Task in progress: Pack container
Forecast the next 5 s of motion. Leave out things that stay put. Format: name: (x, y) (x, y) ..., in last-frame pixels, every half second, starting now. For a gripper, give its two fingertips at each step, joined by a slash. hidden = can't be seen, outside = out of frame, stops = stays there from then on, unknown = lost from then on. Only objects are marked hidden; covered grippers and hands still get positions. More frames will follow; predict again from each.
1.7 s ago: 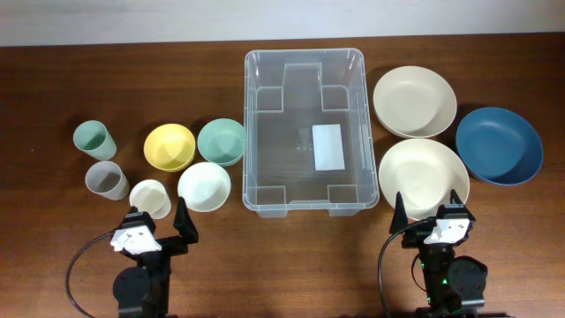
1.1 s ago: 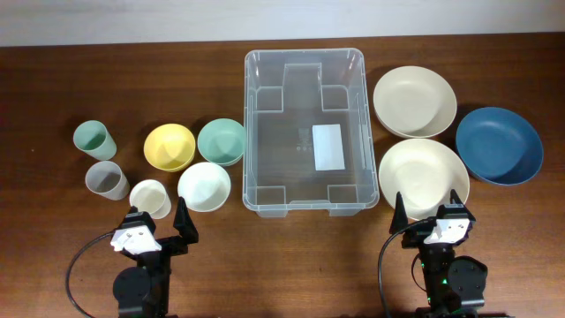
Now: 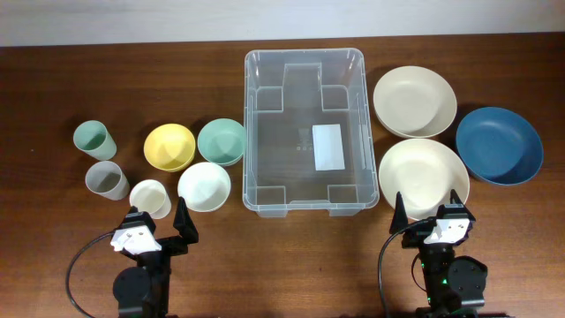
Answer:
robot's right gripper: (399, 193)/(447, 192) (399, 193)/(447, 192) (399, 193)/(447, 192) (399, 193)/(447, 192) (399, 193)/(448, 192) (428, 185)/(478, 195) (465, 167)/(518, 184) (458, 186)/(492, 209) (445, 191)/(474, 210) (439, 196)/(462, 208) (450, 202)/(451, 202)

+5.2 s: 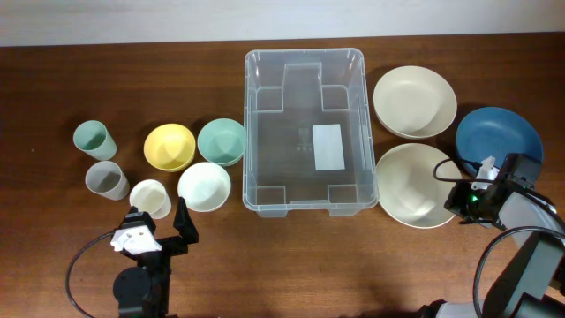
large cream bowl: (419, 185) (433, 170) (413, 142) (338, 137) (292, 131) (294, 121) (299, 117) (301, 118) stops
robot's right gripper: (450, 203)/(450, 203) (471, 187)/(471, 187) (493, 153)/(493, 153) (373, 121)/(373, 121) (324, 115)/(324, 115) (337, 97)/(337, 97) (335, 100)/(335, 100) (316, 97)/(342, 89) (337, 161)/(337, 161) (349, 188)/(349, 188) (353, 184)/(353, 184)

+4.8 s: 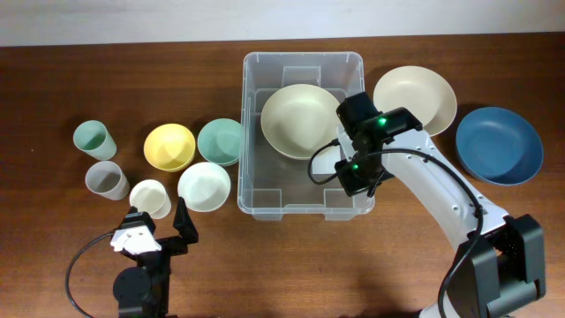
robot's right gripper: (354, 186)/(354, 186) (334, 156)/(334, 156) (403, 98)/(430, 100) (525, 113)/(562, 141) (526, 146)/(556, 175) (508, 159)/(537, 187) (513, 164)/(530, 181) (520, 173)/(520, 173) (544, 169)/(544, 169) (515, 95)/(542, 109) (466, 118)/(512, 126)

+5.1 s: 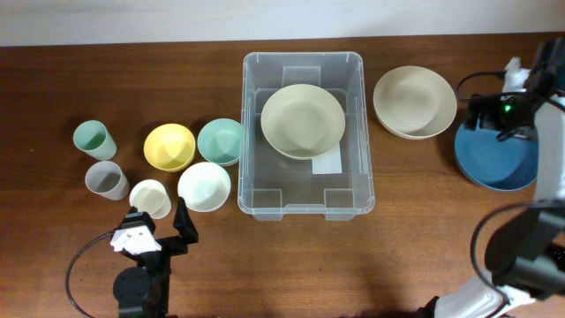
large blue bowl: (498, 151) (498, 151) (502, 154) (507, 158) (510, 151) (493, 124) (405, 64) (335, 71) (318, 103) (311, 117) (311, 117)
robot's right gripper: (463, 124)/(508, 132) (444, 150)/(485, 156) (440, 162)/(472, 167) (460, 159)/(460, 159) (466, 150)/(466, 150) (452, 114)/(452, 114) (335, 99)/(335, 99) (300, 118)/(300, 118) (291, 139)/(297, 130) (288, 118)/(310, 92) (417, 72)/(467, 71)

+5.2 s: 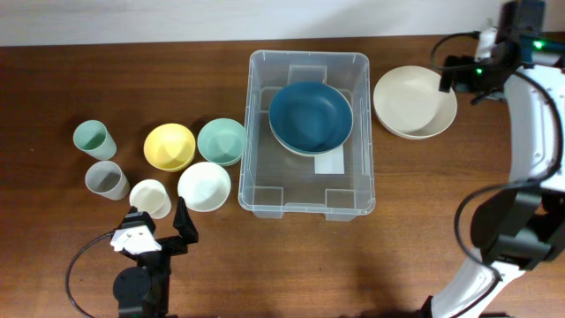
large beige bowl: (415, 102) (415, 102) (415, 102) (426, 82) (440, 56) (369, 61) (305, 84) (300, 98) (305, 106) (311, 114) (312, 116)
robot's right gripper: (441, 82)/(485, 90) (427, 97)/(460, 112) (423, 99)/(453, 115) (435, 111)/(435, 111) (488, 73)/(488, 73) (401, 50)/(401, 50) (331, 77)/(331, 77) (331, 87)/(331, 87) (341, 87)/(341, 87) (328, 89)/(353, 83) (381, 71)/(425, 71)

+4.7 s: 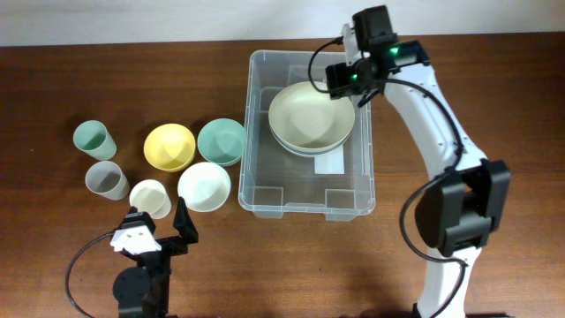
robot's left gripper: (135, 208)/(180, 199) (135, 208)/(180, 199) (135, 208)/(180, 199) (135, 208)/(180, 199) (130, 203)/(177, 194) (92, 204)/(145, 185) (87, 233)/(128, 200) (110, 235)/(137, 197) (122, 222)/(150, 186) (121, 224)/(146, 188) (127, 218)/(142, 195)
robot's right gripper: (330, 85)/(360, 80) (426, 76)/(471, 83) (444, 76)/(489, 87) stops

